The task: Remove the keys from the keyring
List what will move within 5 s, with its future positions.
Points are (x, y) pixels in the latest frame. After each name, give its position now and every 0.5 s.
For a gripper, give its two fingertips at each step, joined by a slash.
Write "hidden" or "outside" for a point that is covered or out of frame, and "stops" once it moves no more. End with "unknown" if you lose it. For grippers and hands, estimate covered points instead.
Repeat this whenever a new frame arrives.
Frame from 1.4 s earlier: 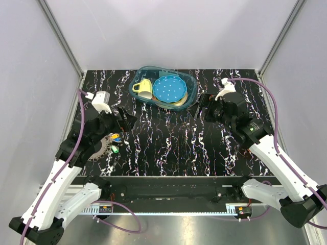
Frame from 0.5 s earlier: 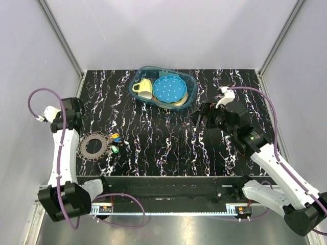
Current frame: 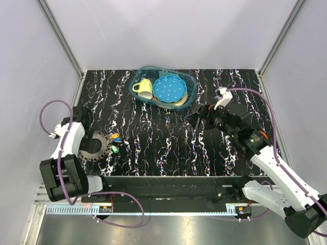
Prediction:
metal keyring disc with colour-tagged keys: (96, 146) (104, 145) (111, 143) (119, 142) (125, 139) (132, 136) (136, 133) (138, 126) (141, 116) (143, 120) (144, 120)
left gripper: (90, 134)/(85, 144) (98, 135)/(93, 145) (106, 137)/(101, 146) (115, 138)/(109, 146) (121, 136)/(118, 142) (125, 137)/(123, 140) (130, 137)/(128, 140) (137, 129)/(133, 138) (144, 126)/(142, 129) stops
right gripper: (186, 117)/(195, 129) (186, 117)/(195, 129) (186, 117)/(195, 129) (185, 118)/(195, 129) (169, 123)/(176, 129) (151, 127)/(156, 130) (143, 127)/(148, 130) (145, 121)/(147, 122) (151, 110)/(151, 112) (152, 114)/(153, 117) (155, 113)/(157, 117)

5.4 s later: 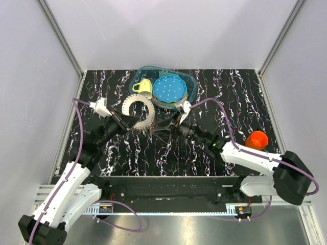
metal keyring disc with colour-tagged keys: (138, 112) (136, 111) (134, 109) (133, 108) (132, 109) (131, 110) (139, 123) (165, 149) (162, 155) stops
left gripper: (139, 118)/(138, 119) (138, 117)/(137, 118) (136, 115)/(135, 117) (135, 115)/(134, 116) (134, 116)/(133, 117) (134, 116)/(133, 118) (136, 123)/(134, 125) (137, 133)/(131, 141) (143, 134)/(142, 142) (150, 137)/(153, 144) (156, 142)/(157, 149)
right gripper: (155, 125)/(152, 133) (149, 125)/(145, 134) (143, 126)/(139, 135) (139, 127)/(134, 135) (138, 127)/(135, 132) (138, 128)/(136, 132) (149, 132)/(148, 134) (159, 136)/(159, 139) (161, 139)/(162, 142) (163, 142)/(164, 144) (163, 142)/(164, 144)

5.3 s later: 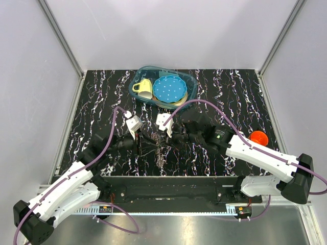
metal keyring disc with colour-tagged keys: (159, 152) (155, 153) (153, 152) (165, 158) (168, 159) (165, 161) (164, 157) (161, 154) (156, 153) (156, 153) (162, 153)

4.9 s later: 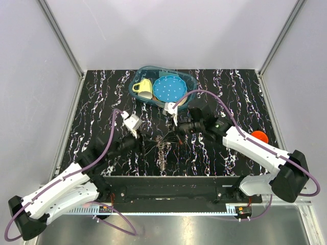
metal keyring disc with colour-tagged keys: (162, 154) (163, 152) (159, 152) (157, 152) (157, 152) (155, 152) (154, 152) (162, 156) (166, 151) stops
left gripper: (153, 138)/(157, 144) (158, 136)/(161, 142) (159, 140)/(159, 142) (157, 142)/(157, 144) (156, 141)/(156, 143) (154, 140)/(154, 143) (153, 141)/(153, 143) (143, 131)/(149, 138) (147, 135)/(154, 144) (155, 134)/(159, 143) (161, 133)/(163, 140)
right gripper: (161, 140)/(162, 142) (163, 137)/(164, 139) (163, 138)/(164, 140) (161, 141)/(162, 143) (160, 140)/(161, 142) (159, 139)/(160, 141) (158, 140)/(159, 142) (163, 142)/(164, 144) (163, 136)/(164, 139) (163, 133)/(164, 135) (164, 133)/(165, 135)

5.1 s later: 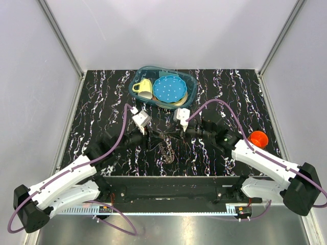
metal keyring disc with colour-tagged keys: (167, 149) (165, 152) (163, 156) (165, 158) (165, 157) (165, 155) (167, 149) (170, 145) (169, 145) stops
left gripper: (161, 133)/(163, 140) (156, 134)/(159, 142) (150, 134)/(155, 144) (151, 136)/(155, 147) (155, 138)/(158, 149) (159, 140)/(161, 151) (160, 136)/(161, 144) (160, 132)/(163, 141) (162, 131)/(164, 138) (163, 129)/(165, 135) (163, 130)/(164, 134)
right gripper: (164, 133)/(165, 135) (164, 137)/(165, 139) (164, 141)/(165, 143) (164, 143)/(165, 145) (163, 142)/(164, 144) (162, 141)/(163, 142) (162, 135)/(163, 137) (163, 130)/(164, 132) stops

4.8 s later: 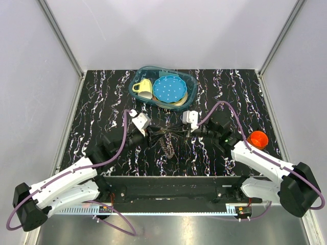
metal keyring disc with colour-tagged keys: (167, 144) (167, 144) (162, 144) (156, 144) (156, 145) (160, 146) (163, 146) (165, 146) (165, 146) (162, 145) (162, 147)
left gripper: (163, 129)/(165, 134) (163, 131)/(163, 134) (158, 131)/(159, 134) (154, 130)/(156, 133) (151, 129)/(156, 135) (151, 132)/(156, 138) (152, 134)/(155, 141) (152, 134)/(157, 141) (152, 133)/(157, 139) (154, 133)/(158, 139) (156, 133)/(158, 138)
right gripper: (165, 129)/(166, 131) (164, 129)/(165, 131) (162, 130)/(163, 132) (161, 129)/(162, 131) (160, 130)/(161, 132) (159, 130)/(160, 132) stops

